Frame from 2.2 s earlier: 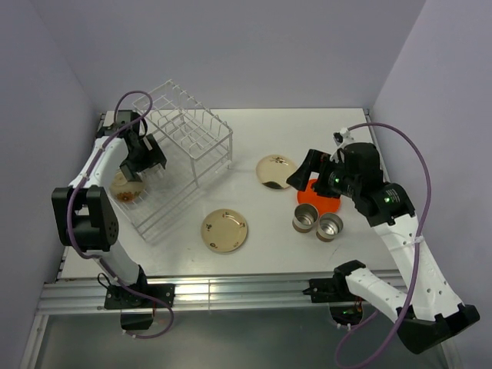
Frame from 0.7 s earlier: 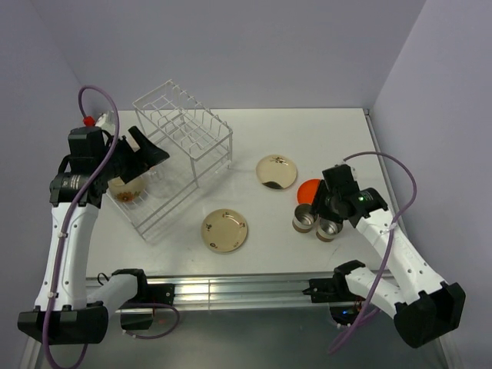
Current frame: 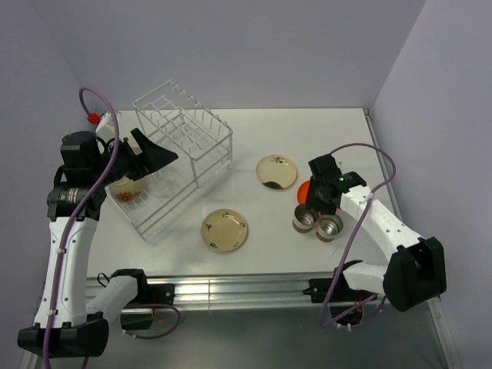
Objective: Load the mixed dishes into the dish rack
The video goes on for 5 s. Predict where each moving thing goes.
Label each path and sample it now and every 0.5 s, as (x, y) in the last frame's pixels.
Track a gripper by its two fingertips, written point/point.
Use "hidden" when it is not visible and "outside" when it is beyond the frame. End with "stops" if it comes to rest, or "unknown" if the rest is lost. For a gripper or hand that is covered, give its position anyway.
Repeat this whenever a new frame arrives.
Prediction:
white metal cup with brown band: (304, 218) (298, 210) (271, 188) (245, 168) (234, 172) (226, 178) (202, 168) (161, 166) (142, 180) (134, 188) (141, 195)
robot's left gripper: (160, 162)/(176, 154) (164, 164)/(179, 157) (196, 179)/(202, 173) (220, 187)/(218, 187) (231, 183)/(229, 183) (229, 177)/(227, 179) (221, 176)/(222, 177) (152, 169)/(162, 157) (135, 186)/(148, 170) (124, 193)/(141, 179) (132, 200)/(151, 189)
robot's right gripper: (309, 209)/(322, 212) (312, 209)/(313, 209) (294, 183)/(294, 183) (260, 167)/(260, 167) (244, 173)/(244, 173) (239, 178)/(239, 178) (236, 173)/(239, 180) (264, 167)/(275, 173) (274, 174)/(286, 178) (273, 178)/(285, 181) (272, 184)/(285, 187)

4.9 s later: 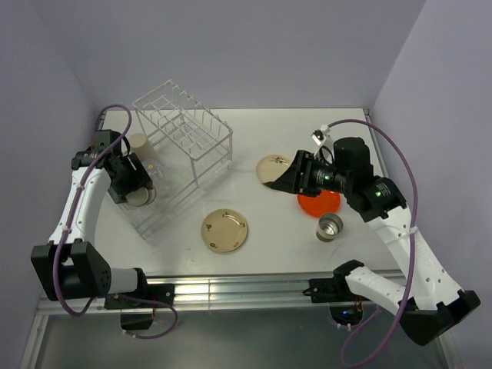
cream metal cup with brown patch: (329, 228) (329, 228) (329, 228) (329, 228) (329, 228) (329, 228) (329, 227) (332, 219) (332, 219) (331, 219) (325, 217)
robot's left gripper: (131, 199)/(150, 187) (134, 209)/(154, 199) (135, 210)/(154, 200) (131, 208)/(155, 194) (120, 182)/(144, 164) (141, 167)/(160, 152) (152, 170)/(169, 158) (155, 171)/(173, 160) (166, 172)/(184, 163) (167, 173)/(185, 164) (169, 175)/(187, 166)
robot's right gripper: (272, 185)/(284, 187) (276, 186)/(289, 188) (280, 187)/(292, 189) (282, 188)/(294, 190) (304, 189)/(320, 198) (328, 216)/(339, 227) (328, 235)/(336, 245) (330, 233)/(333, 237) (331, 218)/(340, 229) (329, 222)/(337, 232) (333, 229)/(333, 229)

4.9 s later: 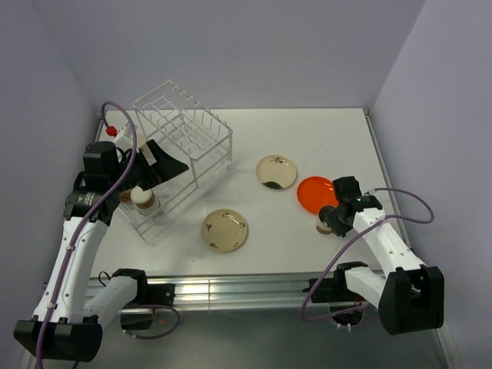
cream metal cup with brown patch: (327, 220) (310, 196) (271, 183) (245, 175) (244, 179) (241, 184) (240, 184) (205, 168) (166, 163) (150, 178) (155, 178)
robot's left gripper: (169, 175)/(187, 166) (189, 178)/(200, 173) (214, 185)/(216, 179) (228, 185)/(226, 180) (230, 184)/(223, 180) (235, 187)/(225, 182) (237, 185)/(231, 182) (190, 156)/(192, 151) (134, 179)/(150, 165) (136, 185)/(154, 173) (150, 180)/(167, 169)
robot's right gripper: (331, 227)/(334, 231) (317, 206)/(318, 207) (267, 181)/(267, 182) (242, 177)/(242, 177) (243, 180)/(243, 180) (238, 185)/(238, 185) (238, 184)/(238, 184) (248, 170)/(261, 173) (275, 171)/(293, 174) (279, 174)/(297, 176) (281, 173)/(299, 175)

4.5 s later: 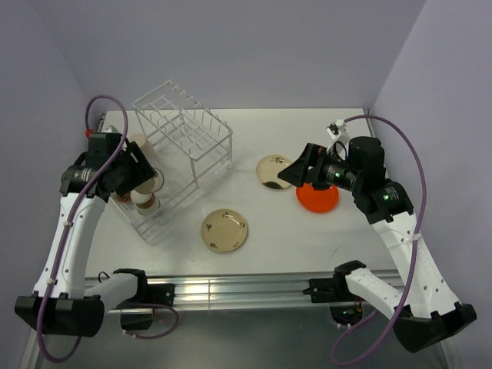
cream metal cup with brown patch: (148, 179) (156, 178) (163, 177) (166, 184) (167, 186) stops
robot's left gripper: (137, 185)/(155, 173) (150, 179)/(167, 168) (153, 180)/(170, 169) (155, 187)/(172, 176) (157, 191)/(174, 180) (157, 189)/(174, 179) (156, 191)/(176, 178) (153, 191)/(174, 178) (149, 191)/(170, 177) (147, 184)/(167, 170) (157, 182)/(174, 170)
robot's right gripper: (279, 174)/(298, 176) (281, 173)/(299, 175) (282, 174)/(300, 177) (282, 176)/(301, 178) (283, 176)/(301, 179) (279, 185)/(297, 189) (263, 203)/(281, 206) (251, 221)/(269, 223) (247, 225)/(261, 227) (236, 230)/(246, 233) (239, 231)/(239, 231)

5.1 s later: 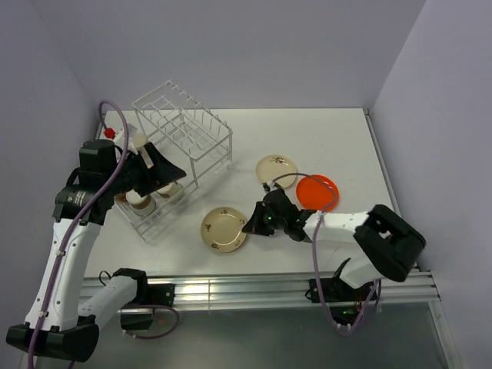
beige floral plate: (224, 229) (226, 218) (225, 212) (223, 211) (225, 210) (223, 190) (201, 151) (155, 115) (145, 92) (152, 86) (159, 88)
robot's left gripper: (168, 182)/(185, 172) (197, 192)/(213, 189) (194, 190)/(211, 189) (203, 199)/(215, 199) (209, 200)/(209, 200) (212, 192)/(212, 192) (173, 133)/(174, 133) (136, 113)/(137, 113) (125, 87)/(125, 87) (134, 82)/(134, 83) (143, 84)/(144, 85)
robot's right gripper: (243, 230)/(243, 230) (245, 204)/(245, 204) (250, 211)/(250, 211) (248, 208)/(248, 208) (249, 205)/(249, 205) (240, 193)/(257, 191) (286, 162)/(307, 164) (286, 174)/(308, 175) (284, 178)/(306, 179) stops

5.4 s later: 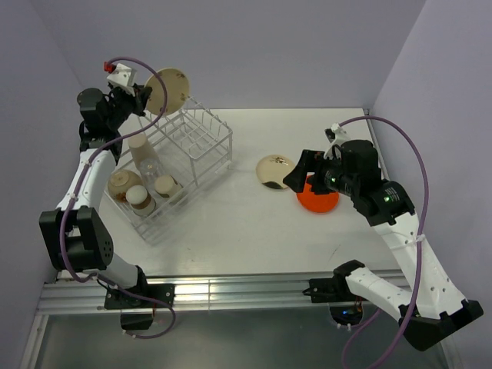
cream plate with dark patch: (277, 172) (277, 172) (277, 172) (277, 172) (277, 172) (277, 172) (277, 172) (277, 172) (276, 171) (267, 170) (264, 168)
robot's left gripper: (150, 88)/(150, 88) (154, 90)/(154, 90) (153, 90)/(155, 91) (145, 97)/(161, 102) (132, 93)/(159, 101) (115, 111)/(145, 113) (112, 150)/(138, 142) (126, 163)/(149, 157) (130, 165)/(151, 160) (138, 164)/(158, 159) (166, 161)/(181, 160)
robot's right gripper: (285, 179)/(307, 180) (285, 181)/(307, 182) (286, 181)/(308, 181) (286, 181)/(309, 182) (287, 183)/(309, 184) (288, 189)/(309, 196) (279, 190)/(291, 202) (273, 186)/(281, 201) (274, 176)/(280, 190) (277, 183)/(277, 183) (289, 172)/(289, 172)

